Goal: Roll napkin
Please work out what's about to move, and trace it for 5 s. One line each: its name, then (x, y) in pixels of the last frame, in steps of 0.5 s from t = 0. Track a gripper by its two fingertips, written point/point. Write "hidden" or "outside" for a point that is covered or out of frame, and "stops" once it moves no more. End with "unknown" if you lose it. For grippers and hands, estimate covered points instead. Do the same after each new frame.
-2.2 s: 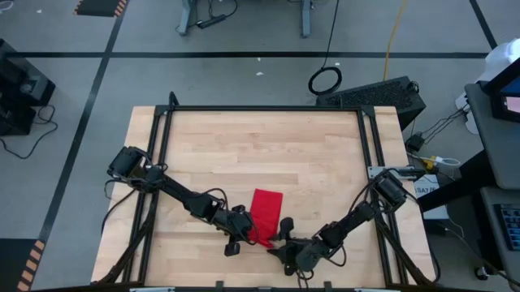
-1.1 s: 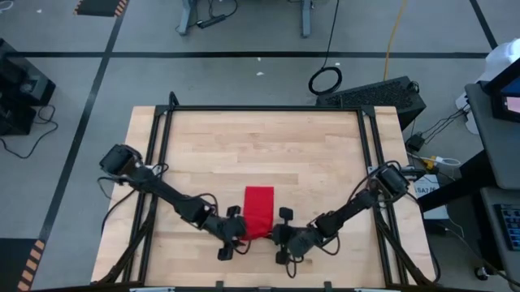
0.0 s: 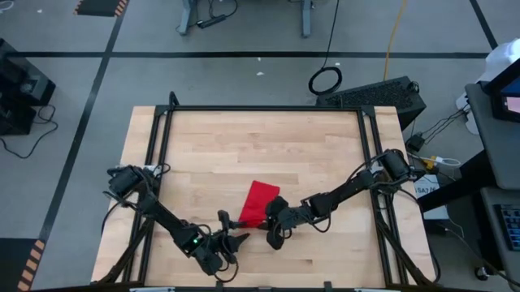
red cloth napkin: (258, 206) (258, 206) (264, 206) (264, 207) (264, 207) (271, 217) (273, 222) (275, 223) (276, 222) stops
robot's left gripper: (248, 224)/(250, 234) (248, 220)/(250, 230) (251, 219)/(252, 224) (251, 220)/(253, 231) (255, 223)/(255, 227) (263, 238)/(262, 239) (265, 244)/(265, 245) (268, 239)/(267, 240) stops
robot's right gripper: (258, 225)/(258, 225) (258, 226)/(258, 226) (259, 228)/(259, 228) (259, 229)/(259, 228) (260, 229)/(260, 229) (265, 244)/(265, 243) (279, 250)/(278, 240) (281, 254)/(281, 243) (276, 244)/(278, 234) (276, 242)/(277, 235) (278, 256)/(278, 244)

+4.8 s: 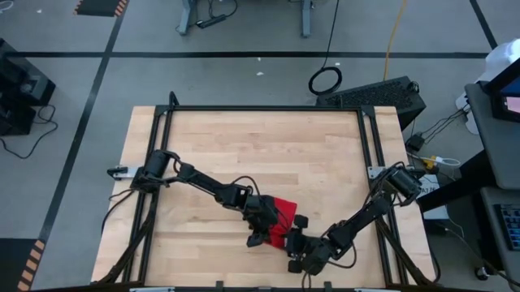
red cloth napkin: (277, 222) (279, 217) (279, 217) (278, 217) (276, 215) stops
robot's left gripper: (270, 241)/(270, 242) (271, 237)/(271, 237) (271, 236)/(271, 237) (271, 235)/(271, 235) (273, 234)/(273, 235) (274, 227)/(275, 232) (269, 214)/(268, 225) (265, 225)/(262, 235) (266, 221)/(264, 231) (264, 224)/(262, 234) (263, 225)/(260, 235)
robot's right gripper: (276, 244)/(277, 237) (278, 250)/(278, 239) (277, 243)/(279, 232) (277, 243)/(278, 233) (278, 237)/(280, 226) stops

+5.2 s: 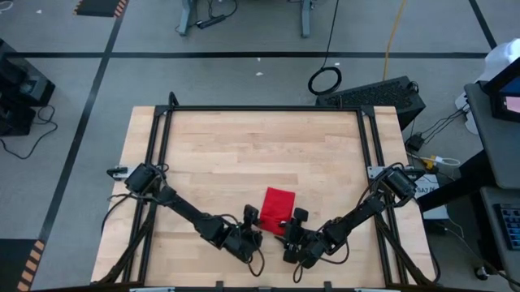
robot's right gripper: (279, 235)/(282, 225) (278, 237)/(281, 227) (279, 241)/(281, 230) (286, 250)/(287, 234) (280, 246)/(282, 231) (280, 238)/(281, 226) (278, 249)/(279, 235) (278, 242)/(279, 230) (277, 239)/(278, 227) (277, 236)/(279, 224) (280, 231)/(280, 229)

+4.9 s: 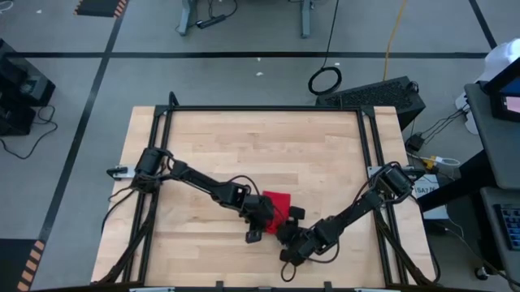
robot's left gripper: (265, 226)/(265, 230) (260, 215)/(258, 228) (269, 222)/(267, 234) (270, 218)/(268, 229) (270, 222)/(270, 223) (267, 232)/(267, 233) (267, 228)/(267, 229) (266, 228)/(266, 228) (266, 227)/(266, 228) (262, 227)/(262, 228) (262, 227)/(262, 228)
robot's right gripper: (279, 232)/(280, 228) (285, 228)/(285, 228) (283, 226)/(284, 225) (282, 225)/(282, 224) (282, 227)/(282, 225) (288, 242)/(287, 231) (285, 244)/(287, 231) (281, 237)/(283, 226) (280, 233)/(281, 222) (281, 231)/(281, 219) (277, 228)/(278, 219)

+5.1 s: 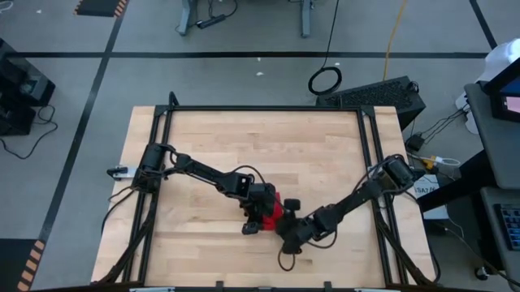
red cloth napkin: (268, 212) (273, 221) (275, 225) (275, 225) (276, 225) (277, 225) (281, 224) (279, 223) (276, 221) stops
robot's left gripper: (262, 227)/(262, 228) (256, 233)/(253, 242) (253, 220)/(250, 233) (256, 236)/(255, 250) (262, 237)/(261, 251) (268, 234)/(268, 237) (271, 237)/(271, 238) (270, 235)/(270, 236) (269, 235)/(269, 236) (268, 236)/(268, 237) (266, 239)/(266, 240)
robot's right gripper: (277, 228)/(278, 222) (281, 238)/(281, 237) (284, 241)/(284, 240) (284, 241)/(285, 240) (284, 241)/(284, 240) (284, 242)/(284, 241) (288, 241)/(288, 235) (289, 252)/(289, 240) (285, 246)/(285, 235) (281, 239)/(282, 228) (284, 240)/(284, 232)

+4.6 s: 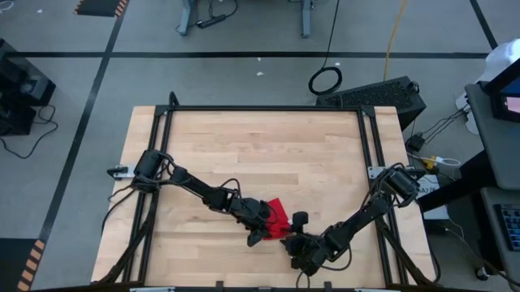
red cloth napkin: (273, 220) (274, 221) (271, 223) (274, 229) (275, 235) (274, 239) (273, 236) (272, 230) (273, 230) (273, 230) (277, 227)
robot's left gripper: (267, 236)/(267, 237) (265, 240)/(265, 240) (264, 241)/(264, 242) (264, 243)/(264, 244) (254, 243)/(251, 254) (257, 250)/(254, 263) (261, 258)/(258, 266) (260, 251)/(259, 256) (262, 245)/(259, 254) (264, 238)/(261, 246) (264, 233)/(264, 236)
robot's right gripper: (280, 239)/(281, 229) (286, 240)/(286, 231) (285, 240)/(285, 231) (286, 248)/(286, 247) (289, 251)/(288, 251) (287, 254)/(287, 253) (284, 249)/(284, 249) (283, 244)/(283, 244) (283, 245)/(283, 245) stops

